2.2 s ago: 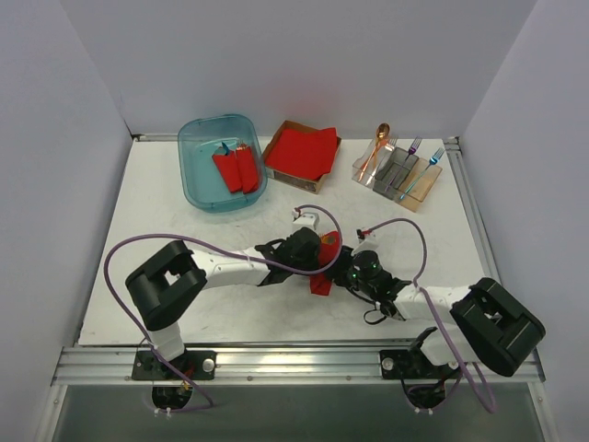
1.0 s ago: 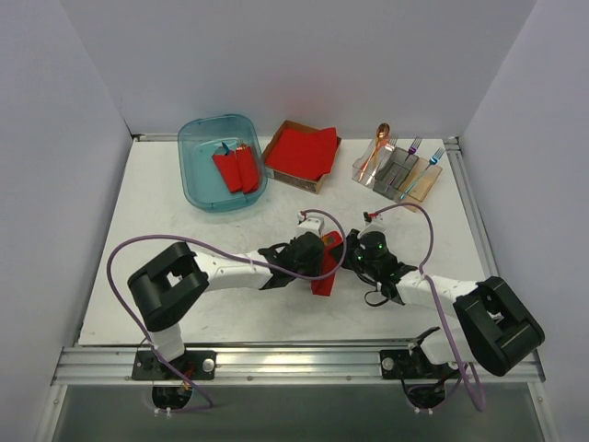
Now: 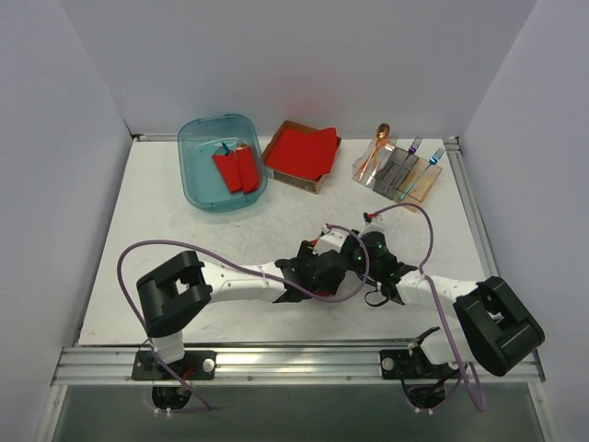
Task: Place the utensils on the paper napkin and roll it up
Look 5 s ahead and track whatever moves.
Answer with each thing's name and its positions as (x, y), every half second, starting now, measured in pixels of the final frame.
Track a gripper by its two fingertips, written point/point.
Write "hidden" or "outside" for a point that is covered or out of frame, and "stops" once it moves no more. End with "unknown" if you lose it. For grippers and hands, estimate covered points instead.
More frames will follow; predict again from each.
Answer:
robot's left gripper: (309, 266)/(332, 277) (302, 267)/(323, 275) (301, 268)/(323, 276) (300, 265)/(325, 275) (306, 260)/(332, 271) (305, 263)/(331, 275) (315, 271)/(342, 285) (313, 270)/(340, 283) (309, 271)/(336, 283) (306, 272)/(334, 283) (296, 275)/(324, 285)

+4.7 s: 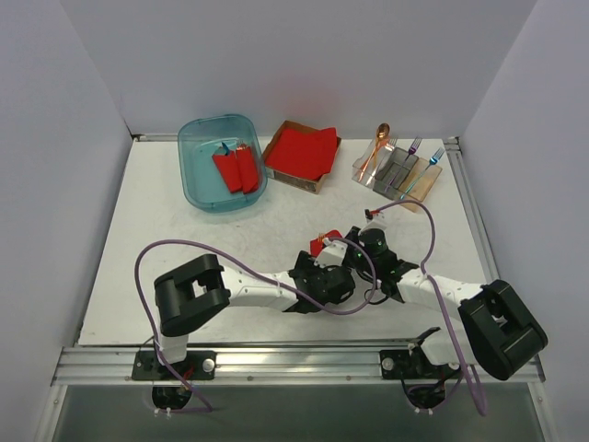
red napkin roll with utensils: (326, 262) (321, 265) (319, 265) (320, 264) (321, 263) (322, 263) (321, 263) (319, 261) (315, 261) stops
robot's left gripper: (303, 274)/(330, 284) (290, 276)/(318, 287) (286, 276)/(314, 287) (287, 270)/(315, 281) (289, 268)/(317, 280) (291, 273)/(319, 283) (290, 279)/(317, 286) (281, 270)/(310, 278) (281, 266)/(309, 274) (283, 267)/(306, 269) (286, 271)/(290, 271)

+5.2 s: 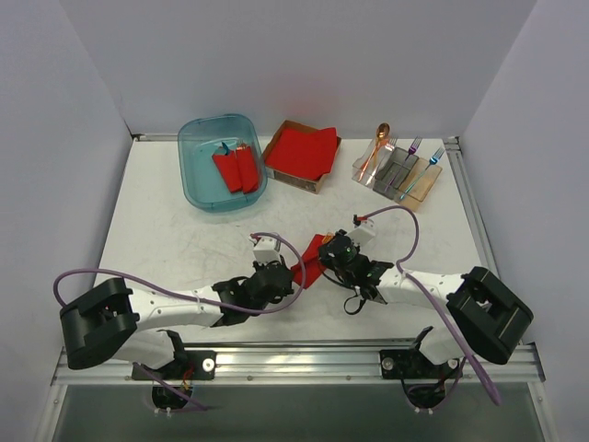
red napkin roll with utensils: (310, 261) (310, 261) (310, 261) (310, 261) (307, 260) (294, 254) (294, 252) (294, 252) (294, 251) stops
robot's left gripper: (293, 273)/(293, 273) (303, 278)/(303, 278) (308, 277)/(308, 277) (305, 271)/(305, 271) (299, 269)/(299, 269) (282, 256)/(282, 256) (288, 261)/(288, 261) (293, 264)/(293, 264) (294, 259)/(294, 259) stops
robot's right gripper: (320, 248)/(322, 249) (319, 246)/(321, 247) (318, 246)/(320, 247) (318, 246)/(320, 247) (314, 249)/(316, 251) (303, 241)/(305, 243) (301, 239)/(303, 241) (300, 240)/(303, 241) (301, 242)/(303, 244) (302, 249)/(305, 250) (306, 257)/(308, 258)

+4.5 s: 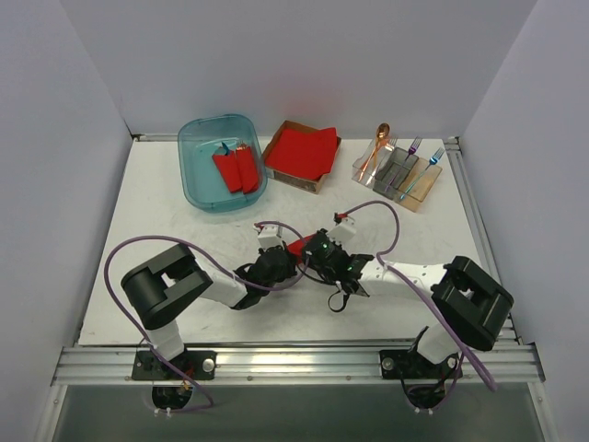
red napkin roll with utensils: (297, 251) (299, 251) (301, 253) (304, 256) (308, 260) (308, 262) (308, 262) (310, 263) (312, 264) stops
robot's left gripper: (295, 257)/(295, 257) (295, 259)/(295, 259) (290, 261)/(290, 261) (281, 250)/(281, 250) (289, 261)/(289, 261) (295, 281)/(295, 281) (297, 291)/(297, 291) (294, 270)/(294, 270) (303, 271)/(303, 271) (290, 253)/(305, 256) (304, 220)/(325, 229)
robot's right gripper: (302, 250)/(305, 251) (306, 258)/(308, 259) (309, 264)/(311, 265) (308, 264)/(311, 266) (313, 268)/(315, 269) (318, 268)/(320, 269) (321, 266)/(323, 267) (323, 267)/(325, 268) stops

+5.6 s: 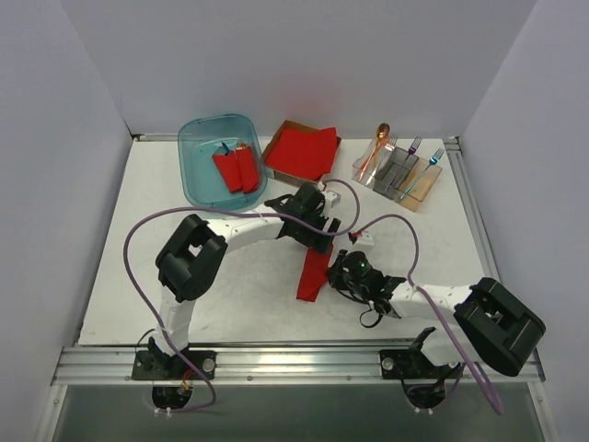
red napkin roll with utensils: (315, 269) (315, 269) (315, 269) (316, 269) (318, 269) (320, 270) (324, 270) (328, 272) (329, 273) (328, 264) (325, 263)
robot's left gripper: (308, 241)/(328, 252) (311, 240)/(332, 253) (309, 244)/(325, 254) (311, 244)/(324, 255) (316, 244)/(328, 256) (317, 243)/(329, 255) (317, 243)/(328, 255) (318, 242)/(329, 254) (316, 238)/(329, 253) (300, 233)/(319, 243) (295, 222)/(320, 229)
robot's right gripper: (327, 272)/(330, 272) (327, 272)/(330, 272) (328, 271)/(330, 272) (328, 273)/(331, 273) (331, 273)/(334, 273) (334, 273)/(337, 273) (342, 273)/(345, 274) (346, 271)/(349, 272) (347, 269)/(350, 270) (345, 265)/(347, 266) (341, 268)/(344, 269)

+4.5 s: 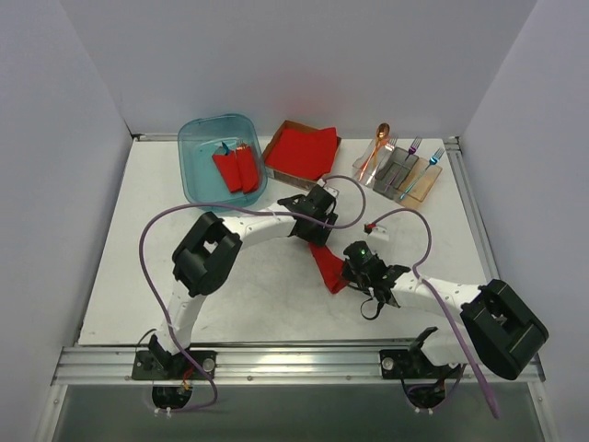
robot's left gripper: (300, 233)/(319, 243) (296, 221)/(321, 227) (299, 233)/(325, 233) (301, 243)/(323, 242) (308, 243)/(318, 242) (312, 240)/(318, 241) (318, 235)/(326, 240) (321, 233)/(328, 239) stops
robot's right gripper: (344, 265)/(347, 266) (341, 268)/(344, 269) (340, 268)/(343, 269) (340, 268)/(343, 269) (339, 268)/(342, 268) (332, 270)/(335, 271) (331, 268)/(334, 268) (336, 251)/(338, 252) (341, 245)/(344, 246) stops

